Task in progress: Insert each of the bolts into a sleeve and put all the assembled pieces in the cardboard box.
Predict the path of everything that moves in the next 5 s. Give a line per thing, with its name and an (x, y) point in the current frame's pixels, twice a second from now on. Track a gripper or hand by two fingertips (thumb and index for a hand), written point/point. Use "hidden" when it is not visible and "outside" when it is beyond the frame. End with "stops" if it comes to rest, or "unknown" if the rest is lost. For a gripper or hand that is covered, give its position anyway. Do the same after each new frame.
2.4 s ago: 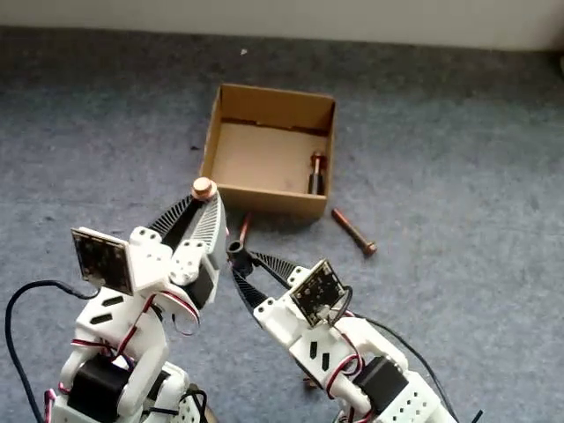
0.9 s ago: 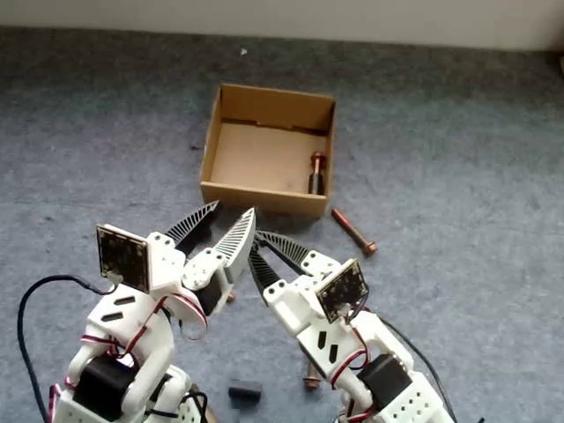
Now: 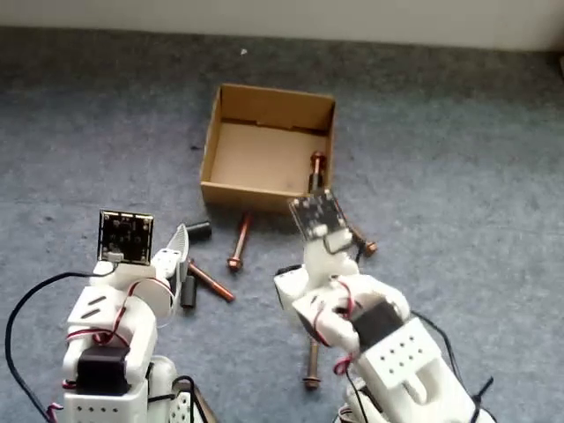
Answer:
black sleeve: hidden (311, 308) (312, 309) (314, 309) hidden hidden (331, 244) (353, 222) (373, 200) (377, 196) (366, 205)
left gripper: (148, 224)/(183, 224) (133, 238)/(166, 237) (131, 252)/(164, 252) (133, 256)/(165, 256) (134, 260)/(166, 260) (135, 263)/(167, 263) (141, 291)/(174, 290) stops
right gripper: (285, 271)/(310, 257) (294, 302)/(323, 287) (301, 308)/(325, 301) (309, 298)/(325, 302) (316, 282)/(332, 282) (321, 266)/(337, 263) (317, 235)/(337, 234) (339, 211)/(360, 211) (361, 190)/(382, 190) (366, 186)/(386, 186) (354, 196)/(375, 196)
human hand: outside outside outside outside outside outside outside (173, 419)/(192, 406) (174, 404)/(198, 349) (119, 421)/(171, 370) outside

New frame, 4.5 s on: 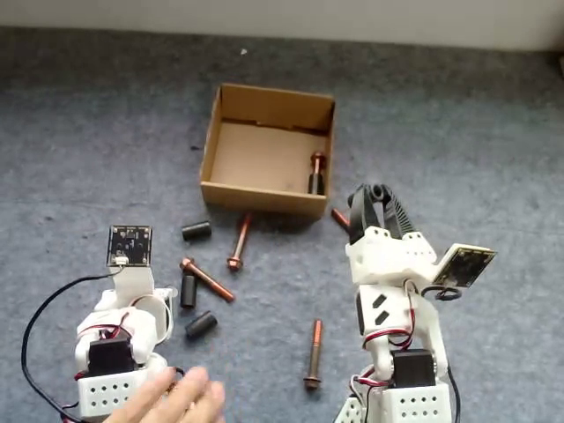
copper flange bolt: (207, 279) (207, 279) (207, 279) (207, 279) (207, 279) (207, 279) (207, 279) (207, 279) (212, 274) (214, 252) (216, 246)
black sleeve: (377, 196) (366, 205) (350, 215) (340, 220) (340, 220) (344, 220) (355, 217) stops
left gripper: (141, 291)/(174, 290) (141, 291)/(174, 290) (147, 291)/(180, 291) (143, 281)/(176, 282) (115, 246)/(152, 244) (140, 255)/(179, 258) (157, 265)/(191, 267) (171, 266)/(203, 268) (183, 256)/(217, 255) (199, 238)/(212, 234) (204, 229)/(217, 226)
right gripper: (366, 186)/(386, 186) (354, 196)/(375, 196) (338, 205)/(359, 204) (327, 211)/(348, 209) (327, 211)/(348, 209) (330, 210)/(352, 208) (342, 207)/(363, 207) stops

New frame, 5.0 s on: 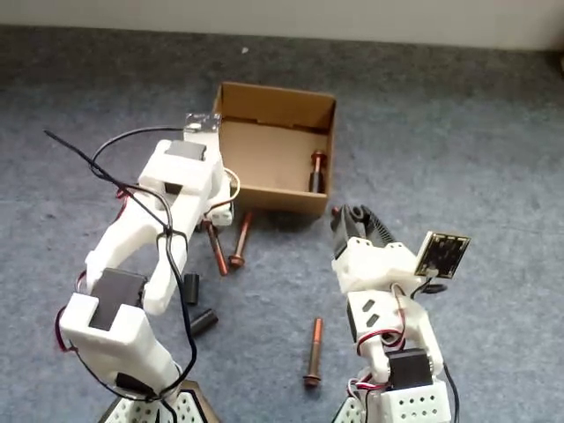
copper flange bolt: (216, 246) (220, 233) (205, 201) (213, 213) (221, 225) (221, 233) (227, 247) (233, 259) (260, 246) (288, 233) (303, 213)
black sleeve: (357, 217) (357, 217) (279, 263) (256, 270) (234, 277) (232, 282) (233, 287) (234, 291) (261, 266) (288, 241) (304, 226)
left gripper: (204, 229)/(217, 226) (207, 216)/(220, 212) (193, 182)/(208, 179) (199, 186)/(218, 187) (205, 189)/(228, 196) (204, 197)/(227, 204) (215, 212)/(237, 223) (224, 224)/(243, 240) (192, 234)/(217, 243) (160, 244)/(192, 247) (140, 252)/(175, 251)
right gripper: (345, 206)/(365, 206) (345, 206)/(365, 206) (265, 260)/(282, 246) (241, 269)/(260, 251) (218, 278)/(237, 256) (217, 281)/(235, 258) (219, 293)/(236, 266) (221, 300)/(241, 271) (248, 265)/(268, 245) (274, 229)/(296, 220) (290, 198)/(312, 197)

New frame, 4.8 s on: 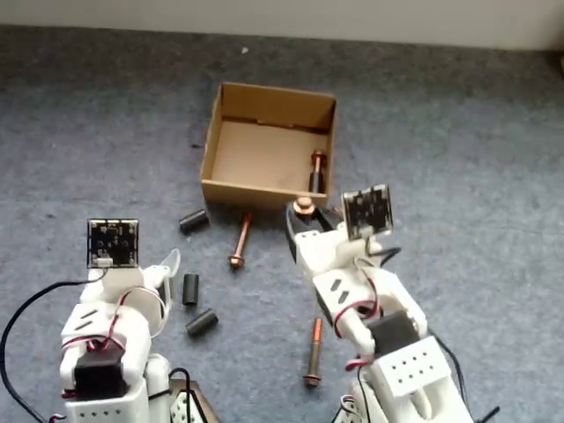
copper flange bolt: (304, 225) (300, 195) (297, 166) (293, 155) (294, 156) (298, 157) stops
black sleeve: (304, 226) hidden hidden (288, 164) (291, 163) (296, 164) stops
left gripper: (141, 250)/(176, 249) (138, 255)/(172, 254) (135, 260)/(168, 259) (134, 262)/(167, 261) (134, 262)/(167, 261) (115, 261)/(148, 257) (94, 260)/(127, 252) (78, 263)/(108, 251) (78, 263)/(108, 251) (81, 261)/(112, 250) (82, 261)/(113, 249)
right gripper: (290, 207)/(313, 205) (289, 185)/(310, 183) (288, 163)/(306, 161) (296, 161)/(320, 157) (327, 195)/(354, 191) (296, 242)/(324, 233) (211, 295)/(238, 281) (196, 323)/(220, 307) (192, 325)/(217, 310) (191, 325)/(216, 310) (214, 315)/(239, 303)

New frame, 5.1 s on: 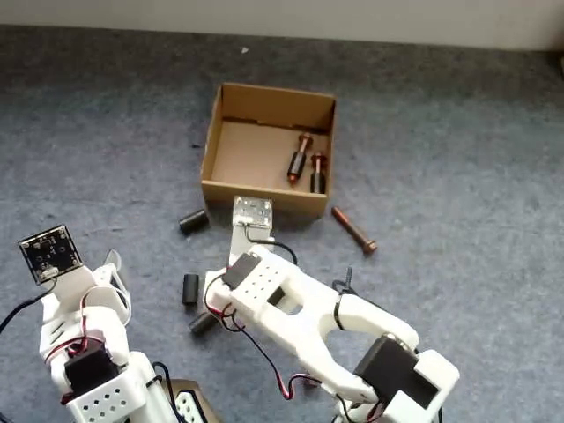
black sleeve: (204, 323) hidden hidden hidden hidden hidden hidden hidden (376, 234) (413, 237) (421, 238)
left gripper: (82, 261)/(113, 249) (82, 261)/(113, 249) (82, 261)/(113, 249) (82, 261)/(113, 249) (82, 261)/(113, 249) (82, 261)/(113, 249) (82, 261)/(113, 249) (120, 251)/(153, 248) (159, 241)/(194, 246) (232, 269)/(261, 286) (293, 313)/(316, 333)
right gripper: (219, 313)/(245, 301) (198, 318)/(224, 305) (191, 321)/(214, 310) (194, 322)/(213, 317) (203, 315)/(217, 319) (223, 301)/(237, 301) (242, 288)/(257, 282) (303, 260)/(322, 258) (364, 232)/(386, 234) (400, 233)/(421, 241) (408, 233)/(428, 242)

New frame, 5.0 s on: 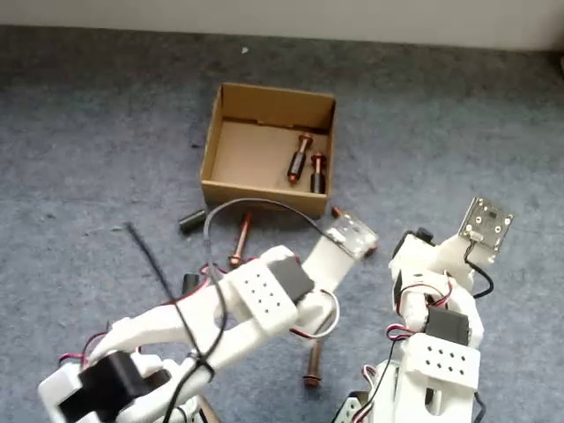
black sleeve: (421, 238) (421, 238) (423, 238) (426, 238) (427, 238) (431, 231) stops
copper flange bolt: (314, 355) (314, 355) hidden hidden hidden (247, 299) (247, 299) (247, 299) (247, 299) (243, 300) (237, 303)
left gripper: (293, 313)/(316, 333) (301, 331)/(325, 343) (286, 316)/(301, 327) (270, 300)/(276, 311) (257, 287)/(256, 299) (250, 281)/(249, 305) (224, 272)/(247, 287) (223, 289)/(250, 290) (221, 298)/(247, 291) (222, 297)/(243, 289) (225, 293)/(239, 288)
right gripper: (408, 233)/(428, 242) (408, 233)/(428, 242) (410, 233)/(430, 242) (412, 233)/(433, 242) (414, 233)/(434, 242) (419, 224)/(440, 235) stops

